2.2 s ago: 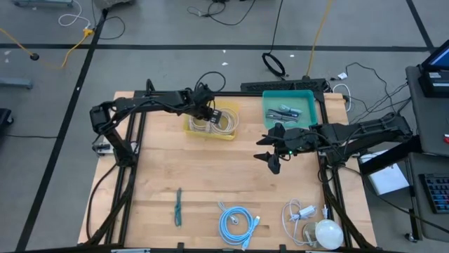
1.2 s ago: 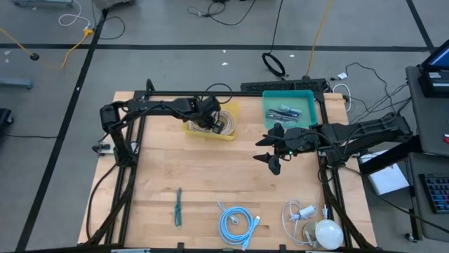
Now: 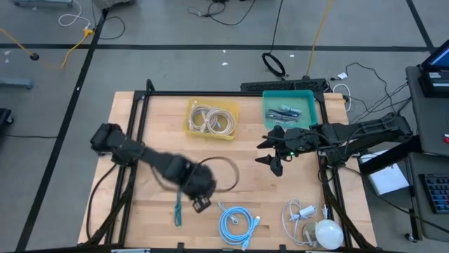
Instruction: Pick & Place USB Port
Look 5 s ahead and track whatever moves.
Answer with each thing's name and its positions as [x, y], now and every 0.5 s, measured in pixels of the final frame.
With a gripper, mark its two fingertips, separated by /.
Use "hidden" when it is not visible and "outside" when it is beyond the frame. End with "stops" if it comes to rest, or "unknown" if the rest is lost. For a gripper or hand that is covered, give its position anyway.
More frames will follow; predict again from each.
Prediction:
dark teal bundled cable: [178, 207] [178, 207] [178, 207] [188, 194] [223, 153] [231, 155] [245, 147] [267, 122] hidden hidden hidden
robot's left gripper: [198, 193]/[198, 193] [174, 202]/[182, 205] [171, 205]/[182, 209] [195, 196]/[196, 197] [229, 147]/[230, 148] [238, 156]/[238, 157] [240, 162]/[241, 163] [233, 175]/[235, 179] [233, 171]/[235, 175] stops
robot's right gripper: [255, 160]/[257, 148] [255, 160]/[257, 148] [256, 162]/[257, 151] [253, 161]/[254, 150] [245, 153]/[245, 145] [236, 155]/[236, 147] [230, 160]/[229, 156] [257, 122]/[257, 121] [288, 99]/[288, 98] [290, 115]/[290, 115] [291, 106]/[293, 99]

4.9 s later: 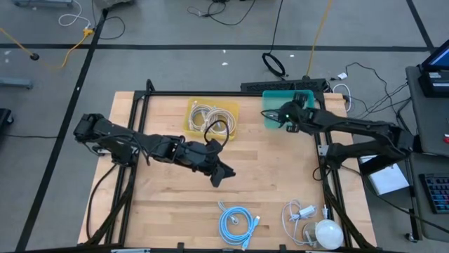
light blue coiled cable: [237, 226] [237, 226] [237, 226] [237, 226] [237, 226] [238, 227] [240, 229] [242, 230] [243, 231] stops
robot's left gripper: [233, 171]/[236, 175] [233, 171]/[235, 175] [232, 173]/[234, 177] [213, 206]/[215, 211] [223, 195]/[224, 200] [231, 205]/[233, 212] [234, 212]/[236, 219] [235, 213]/[237, 220] [234, 209]/[237, 216] [233, 214]/[235, 221] [237, 220]/[238, 222]
robot's right gripper: [290, 109]/[291, 103] [293, 102]/[297, 92] [293, 102]/[298, 93] [273, 135]/[276, 127] [275, 163]/[276, 154] [275, 167]/[276, 158] [275, 166]/[276, 157] [274, 166]/[276, 157] [273, 170]/[274, 161] stops

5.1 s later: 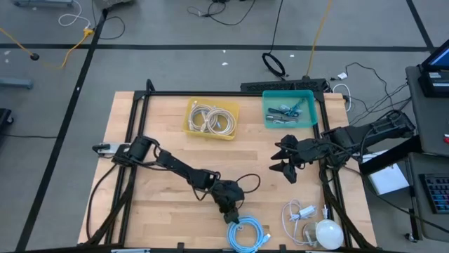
light blue coiled cable: [246, 235] [248, 231] [240, 180] [232, 129] [224, 121] [225, 110] [219, 109] [215, 115] [218, 118] stops
robot's left gripper: [237, 223]/[237, 223] [240, 219]/[240, 220] [241, 190]/[241, 190] [223, 127]/[223, 127] [209, 114]/[210, 114] [212, 109]/[212, 109] [205, 106]/[205, 106] [203, 111]/[203, 111] [212, 119]/[212, 119] [209, 118]/[211, 118] [207, 119]/[214, 121]

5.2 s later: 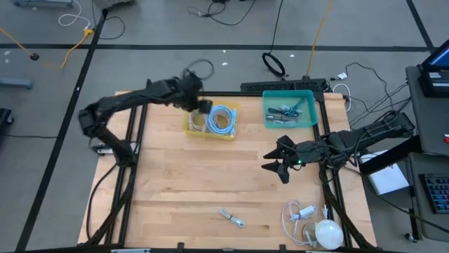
small white bundled cable: [232, 218] [232, 218] [232, 218] [232, 218] [232, 218] hidden hidden hidden hidden hidden [288, 117]
robot's left gripper: [199, 110]/[208, 111] [189, 133]/[195, 140] [181, 164]/[188, 172] [183, 196]/[189, 204] [180, 208]/[186, 216] [181, 210]/[186, 218] [184, 207]/[190, 214] [190, 199]/[196, 206] [194, 195]/[202, 200] [198, 192]/[205, 198] [204, 168]/[212, 173]
robot's right gripper: [262, 166]/[264, 158] [255, 188]/[256, 180] [245, 210]/[244, 200] [239, 226]/[239, 215] [229, 225]/[230, 214] [233, 222]/[234, 214] [256, 159]/[257, 158] [290, 105]/[291, 105] [293, 119]/[293, 119] [291, 117]/[292, 112] [272, 116]/[274, 112]

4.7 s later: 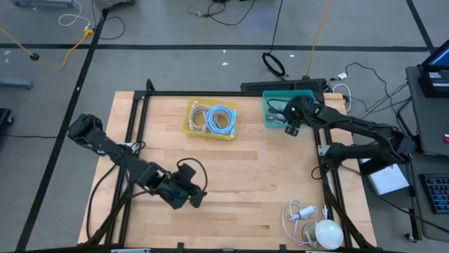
light blue coiled cable: [221, 119] [221, 119] [221, 119] [221, 119] [223, 116] [225, 113] [227, 110] [228, 107] stops
yellow plastic bin: [211, 119] [211, 119] [211, 119] [211, 119] [213, 114] [215, 112] [217, 109] stops
off-white coiled cable: [212, 119] [212, 119] [212, 119] [212, 119] [214, 114] [216, 111] [217, 109] stops
robot's left gripper: [200, 188]/[207, 194] [207, 149]/[212, 154] [201, 135]/[201, 135] [214, 155]/[214, 155] [212, 134]/[212, 134] [221, 130]/[221, 130] [220, 129]/[220, 129] [228, 123]/[228, 123] [230, 127]/[230, 127] [237, 121]/[237, 121] [188, 123]/[188, 123]
robot's right gripper: [290, 117]/[293, 110] [278, 113]/[279, 112] [312, 129]/[312, 129] [317, 132]/[317, 132] [317, 129]/[317, 129] [313, 128]/[313, 128] [302, 130]/[302, 130] stops

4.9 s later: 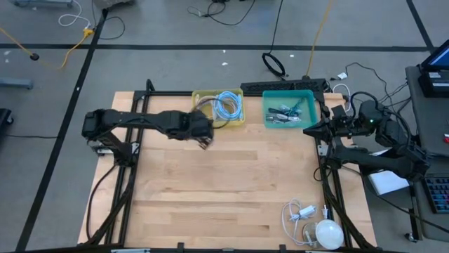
light blue coiled cable: [228, 106] [228, 106] [228, 106] [239, 106] [248, 105] stops
yellow plastic bin: [218, 108] [218, 108] [219, 108] [229, 108] [239, 107] stops
off-white coiled cable: [218, 108] [218, 108] [219, 108] [229, 108] [239, 107] stops
robot's left gripper: [201, 128]/[201, 128] [185, 123]/[185, 123] [192, 108]/[192, 108] [204, 111]/[204, 111] [215, 108]/[215, 108] [205, 101]/[205, 101] [213, 124]/[213, 124] [184, 143]/[184, 143] [183, 143]/[183, 143] [179, 148]/[179, 148] [178, 149]/[178, 149]
robot's right gripper: [302, 132]/[302, 132] [302, 132]/[302, 132] [303, 133]/[303, 133] [303, 133]/[303, 133] [303, 133]/[303, 133] [303, 134]/[303, 134] [297, 138]/[297, 138] [270, 157]/[270, 157] [292, 151]/[292, 151] [290, 143]/[290, 143] [282, 142]/[282, 142]

